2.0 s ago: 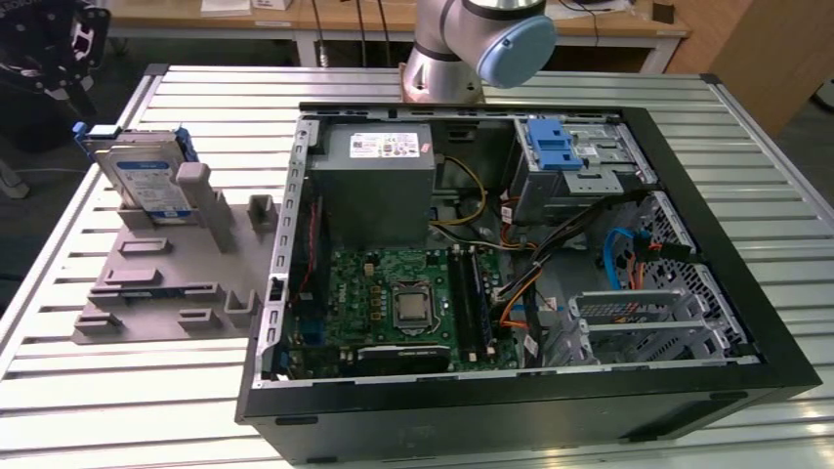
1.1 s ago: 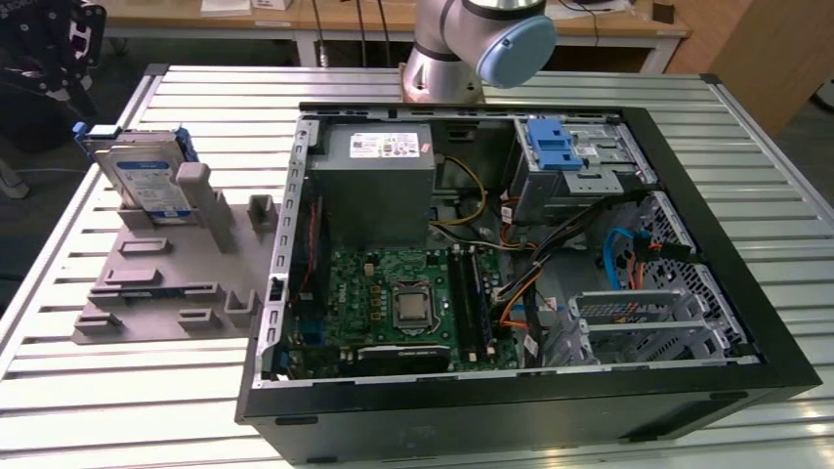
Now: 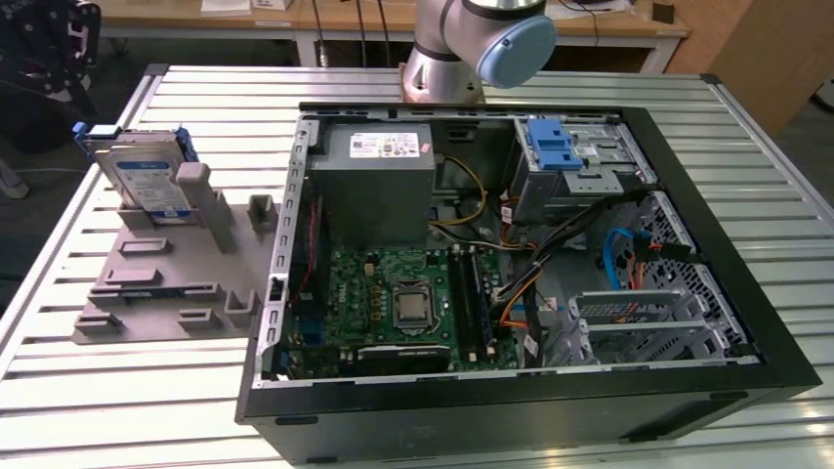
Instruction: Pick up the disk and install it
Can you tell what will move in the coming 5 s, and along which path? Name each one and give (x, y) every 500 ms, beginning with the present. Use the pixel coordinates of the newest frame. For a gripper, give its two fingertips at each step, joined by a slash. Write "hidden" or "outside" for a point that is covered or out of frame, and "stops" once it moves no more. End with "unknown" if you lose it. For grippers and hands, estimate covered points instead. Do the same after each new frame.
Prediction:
gripper: (87, 117)/(87, 117) (87, 119)/(87, 119) (90, 121)/(89, 121) (94, 124)/(93, 124) (97, 126)/(96, 126) (97, 127)/(97, 128) (95, 124)/(95, 124) (98, 121)/(89, 131) (105, 116)/(85, 139) (108, 117)/(87, 146) (111, 119)/(91, 148)

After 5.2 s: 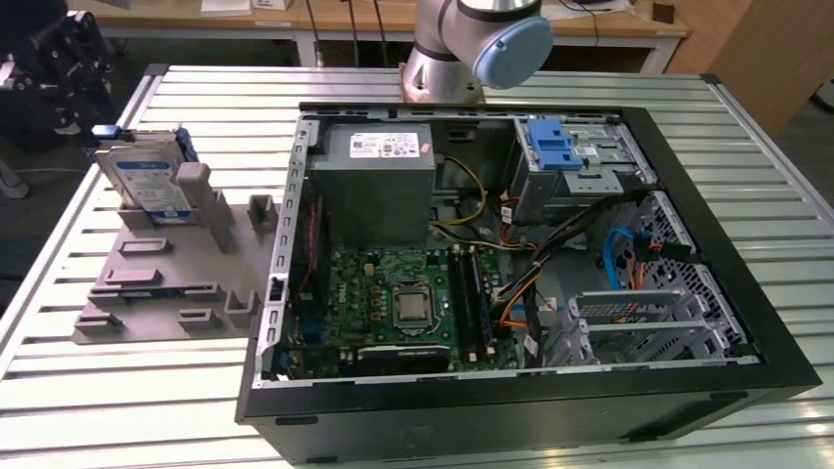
gripper: (113, 120)/(92, 148) (115, 124)/(95, 152) (117, 128)/(97, 156) (119, 132)/(99, 160) (121, 135)/(102, 163) (122, 137)/(103, 165) (124, 139)/(105, 167) (125, 141)/(107, 169) (127, 143)/(109, 171) (129, 149)/(113, 174) (127, 154)/(117, 170)

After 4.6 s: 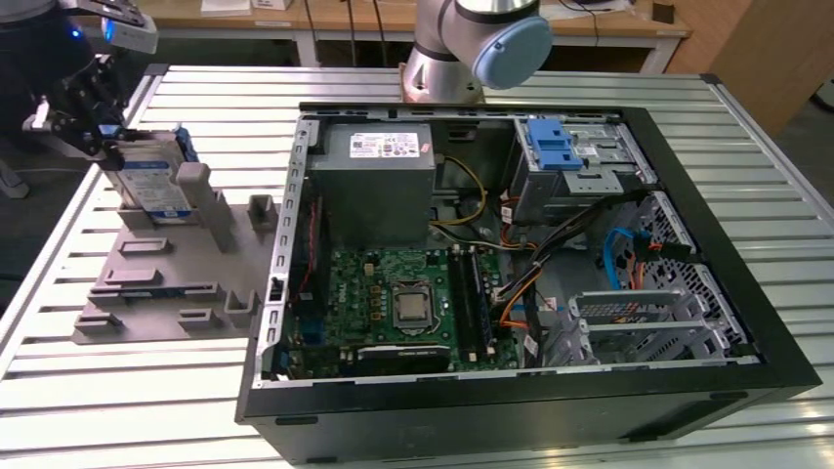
hard disk in blue caddy: (150, 176) (150, 176) (150, 176) (150, 176) (150, 176) (150, 176) (150, 176) (149, 174) (147, 171) (143, 164) (139, 156)
gripper: (128, 151)/(114, 173) (127, 155)/(117, 170) (126, 155)/(117, 170) (126, 155)/(117, 171) (125, 155)/(117, 171) (126, 154)/(116, 172) (126, 155)/(116, 172) (124, 154)/(116, 169) (121, 150)/(113, 165) (117, 143)/(109, 159) (112, 135)/(103, 151)

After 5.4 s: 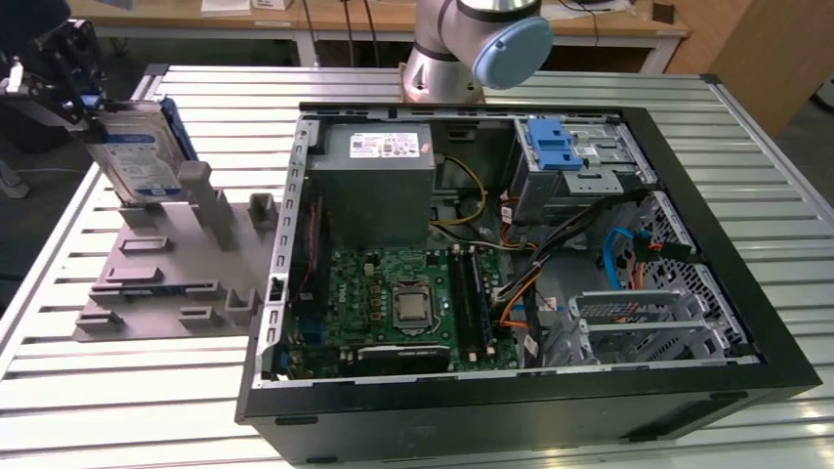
hard disk in blue caddy: (137, 150) (135, 145) (132, 139) (130, 133) (129, 130) (128, 128) (128, 127) (128, 125) (126, 123) stops
gripper: (108, 129)/(99, 145) (104, 122)/(94, 138) (99, 115)/(89, 131) (95, 109)/(85, 125) (92, 104)/(82, 120) (92, 104)/(82, 120) (91, 103)/(81, 118) (90, 101)/(79, 116) (88, 98)/(77, 114) stops

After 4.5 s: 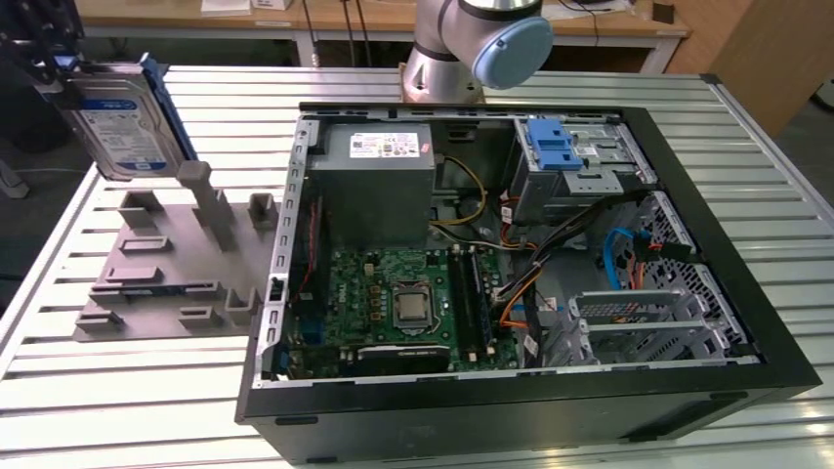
hard disk in blue caddy: (125, 121) (124, 119) (123, 116) (122, 113) (121, 110) (120, 107) (118, 103) (117, 100) (115, 97) stops
gripper: (86, 95)/(75, 111) (85, 93)/(74, 109) (83, 91)/(72, 106) (81, 88)/(70, 103) (79, 84)/(68, 100) (77, 81)/(65, 96) (74, 77)/(63, 92) (72, 73)/(60, 88) (69, 69)/(57, 84) (67, 65)/(54, 80) (64, 61)/(52, 76)

